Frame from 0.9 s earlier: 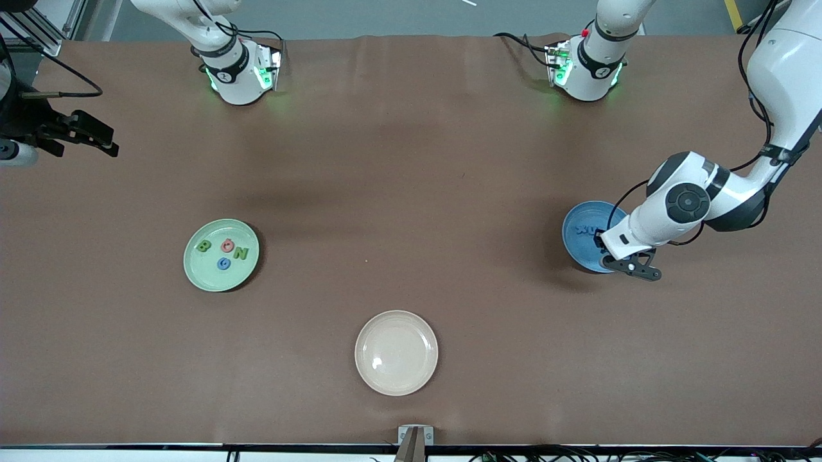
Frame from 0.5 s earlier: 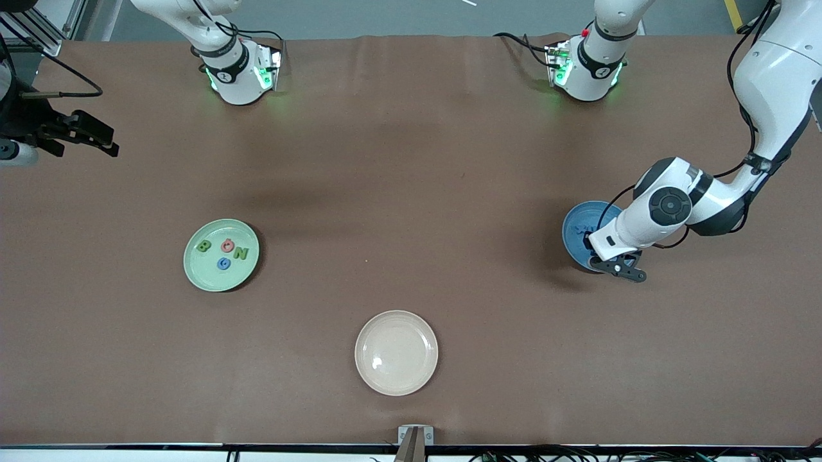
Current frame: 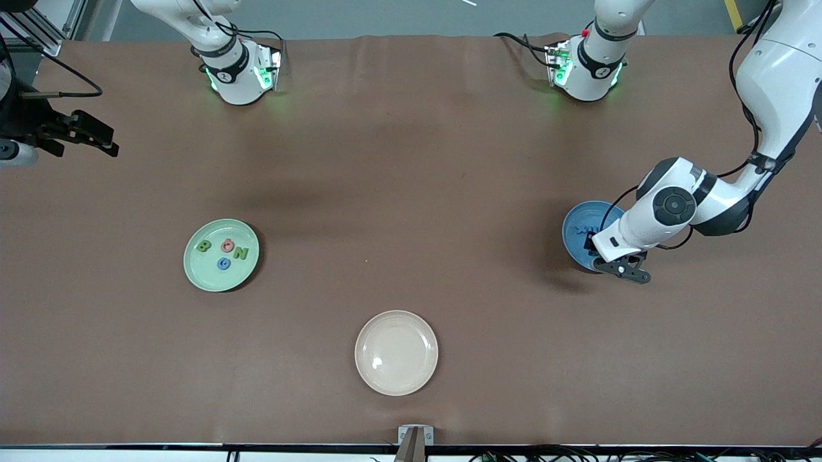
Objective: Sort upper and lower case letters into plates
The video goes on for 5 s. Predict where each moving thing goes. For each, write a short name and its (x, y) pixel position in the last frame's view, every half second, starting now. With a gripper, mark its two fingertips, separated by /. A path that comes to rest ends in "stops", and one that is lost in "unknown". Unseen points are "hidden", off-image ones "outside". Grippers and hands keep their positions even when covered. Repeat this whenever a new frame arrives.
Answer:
robot's left gripper: (591, 252)/(613, 259) (586, 246)/(622, 257) (605, 237)/(643, 247) (655, 216)/(699, 223) (703, 195)/(755, 199) (727, 183)/(781, 186) (726, 181)/(779, 181) (720, 179)/(772, 179) (724, 179)/(777, 179) stops

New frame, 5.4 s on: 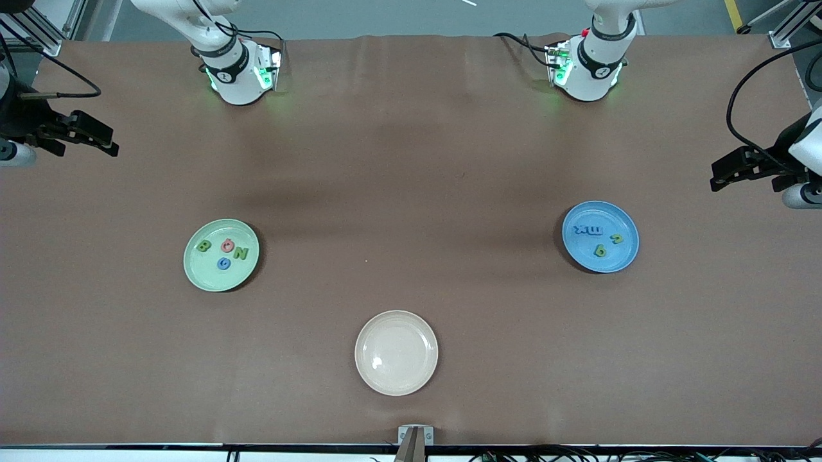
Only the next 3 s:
robot's left gripper: (714, 187)/(770, 187) (720, 185)/(777, 184) (724, 172)/(781, 172) (731, 170)/(788, 172) stops

